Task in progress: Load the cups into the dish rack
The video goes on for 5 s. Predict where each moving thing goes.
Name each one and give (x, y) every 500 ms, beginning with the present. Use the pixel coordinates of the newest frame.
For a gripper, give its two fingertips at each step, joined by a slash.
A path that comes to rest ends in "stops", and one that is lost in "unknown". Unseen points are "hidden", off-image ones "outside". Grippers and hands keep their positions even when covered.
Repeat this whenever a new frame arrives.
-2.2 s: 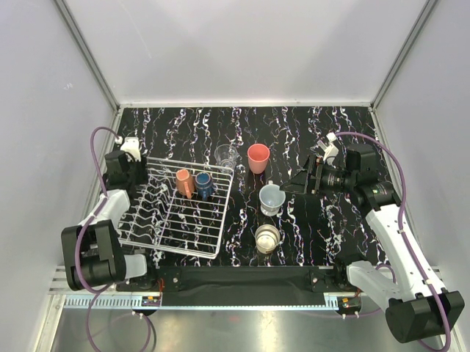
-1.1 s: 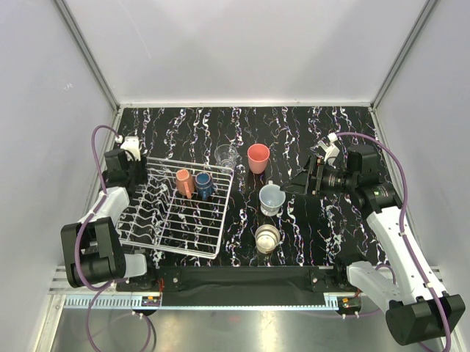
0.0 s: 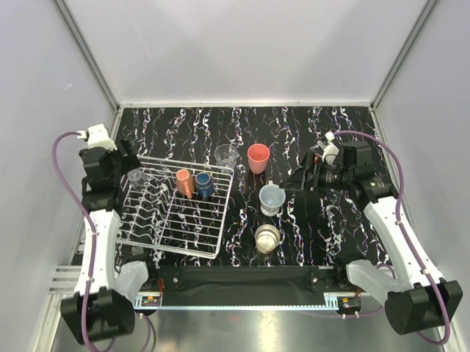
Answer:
large clear glass tumbler: (226, 158) (226, 158) (226, 158) (226, 158) (226, 158) (226, 158) (224, 157) (221, 150) (229, 135) (250, 133) (254, 150)
robot's left gripper: (107, 160)/(132, 152) (144, 151)/(169, 148) (158, 162)/(182, 159) (184, 181)/(202, 180) (174, 183)/(193, 185) (176, 185)/(194, 188) (176, 175)/(193, 179) (181, 177)/(198, 180) (184, 169)/(200, 166) (225, 160)/(228, 152) (246, 163)/(237, 145)
robot's right gripper: (281, 186)/(295, 191) (283, 183)/(300, 192) (275, 162)/(293, 172) (244, 137)/(261, 142) (226, 141)/(239, 143) (231, 149)/(241, 150) (232, 152)/(238, 153) (234, 152)/(234, 152) (239, 120)/(239, 120) (271, 137)/(271, 137) (278, 143)/(278, 143)

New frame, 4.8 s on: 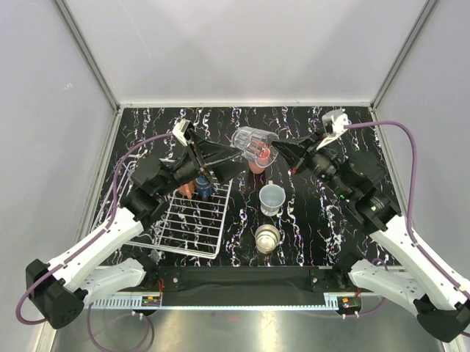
large clear glass tumbler: (255, 145) (251, 161) (252, 159) (253, 161) (229, 165) (206, 188) (206, 203) (207, 210) stops
robot's left gripper: (245, 164)/(239, 150) (252, 162)/(242, 141) (252, 159)/(243, 142) (252, 158)/(244, 145) (223, 160)/(233, 156) (191, 182)/(210, 182) (192, 201)/(211, 202) (196, 203)/(215, 204) (200, 202)/(219, 204) (200, 203)/(220, 204) (197, 200)/(220, 201)
robot's right gripper: (275, 141)/(275, 141) (271, 152)/(271, 152) (271, 150)/(271, 150) (267, 155)/(276, 144) (279, 169)/(302, 158) (284, 172)/(309, 166) (280, 171)/(305, 167) (274, 171)/(299, 168) (274, 172)/(298, 169) (272, 173)/(297, 170) (271, 176)/(295, 174)

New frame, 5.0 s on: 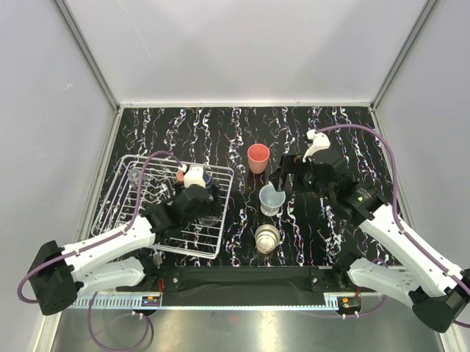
pink plastic cup: (258, 158) (258, 158) (258, 158) (259, 159) (264, 161) (270, 156) (268, 168) (262, 173) (261, 178) stops
robot's left gripper: (197, 200)/(221, 201) (183, 187)/(206, 185) (179, 189)/(203, 189) (181, 193)/(206, 196) (198, 193)/(221, 198) (232, 186)/(241, 191) (256, 181)/(248, 171) (258, 176)/(248, 165) (259, 177)/(250, 168) stops
robot's right gripper: (271, 176)/(295, 174) (260, 151)/(285, 154) (261, 148)/(279, 150) (269, 155)/(269, 155) (277, 160)/(277, 160) (288, 158)/(288, 158) (281, 161)/(281, 161) (277, 165)/(277, 165) stops

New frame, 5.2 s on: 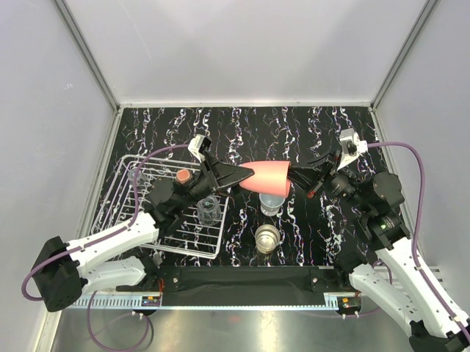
pink plastic cup: (264, 178) (248, 173) (219, 165) (189, 192) (179, 203) stops
robot's left gripper: (260, 177)/(253, 171) (257, 178)/(250, 173) (205, 165)/(215, 163) (170, 196)/(188, 192) (165, 201)/(184, 198) (170, 204)/(189, 201) (170, 201)/(188, 197) (170, 200)/(189, 196) (165, 200)/(191, 194) (158, 184)/(182, 177) (186, 183)/(206, 182)
robot's right gripper: (280, 166)/(280, 166) (274, 173)/(285, 159) (284, 169)/(304, 162) (277, 173)/(300, 171) (278, 176)/(301, 175) (277, 177)/(301, 177) (277, 177)/(300, 177) (276, 178)/(299, 179) (274, 179)/(297, 181) (273, 189)/(293, 193) (281, 197)/(282, 198)

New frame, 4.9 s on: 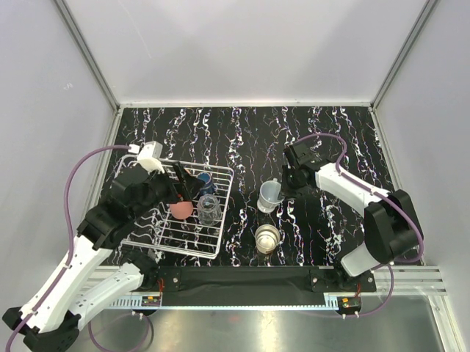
pale blue-white footed mug: (270, 196) (269, 181) (260, 170) (253, 168) (253, 169) (252, 169) (252, 169) (228, 188) (196, 210) (183, 226) (181, 227)
robot's left gripper: (183, 183)/(204, 182) (207, 182)/(222, 185) (219, 177)/(226, 183) (228, 174)/(230, 178) (237, 175)/(233, 177) (238, 175)/(234, 177) (240, 175)/(237, 176) (232, 183)/(234, 184) (175, 207)/(191, 204) (163, 226)/(181, 222) (165, 227)/(183, 222)
robot's right gripper: (280, 198)/(283, 198) (280, 184)/(281, 184) (264, 168)/(264, 168) (263, 170)/(263, 170) (262, 171)/(262, 171) (261, 171)/(261, 171) (261, 172)/(261, 171) (260, 175)/(265, 173) (267, 181)/(280, 181) (266, 181)/(279, 182) (266, 185)/(280, 186)

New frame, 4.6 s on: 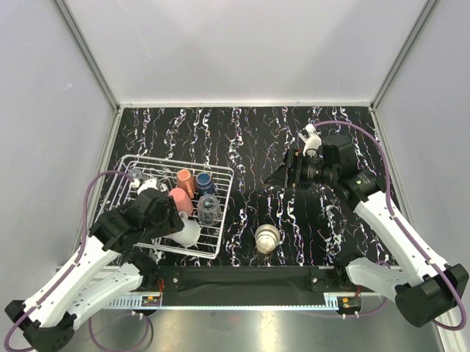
pale blue-white footed mug: (183, 230) (180, 227) (172, 223) stops
cream and brown steel cup: (267, 239) (267, 239) (267, 239) (267, 239) (267, 239) (267, 239) (267, 239) (264, 234) (252, 205) (240, 186) (236, 183)
robot's left gripper: (165, 229)/(182, 224) (163, 226)/(181, 221) (156, 222)/(174, 217) (157, 222)/(175, 216) (157, 223)/(180, 217) (157, 222)/(183, 214) (158, 213)/(182, 205) (187, 203)/(207, 202) (212, 196)/(225, 201) (207, 180)/(210, 190) (216, 176)/(215, 187)
robot's right gripper: (266, 181)/(279, 182) (266, 186)/(280, 187) (266, 188)/(280, 189) (266, 206)/(281, 209) (267, 218)/(284, 219) (268, 220)/(286, 222) (272, 232)/(287, 234) (272, 231)/(277, 232) (265, 210)/(265, 210) (255, 180)/(255, 180) (251, 181)/(251, 181)

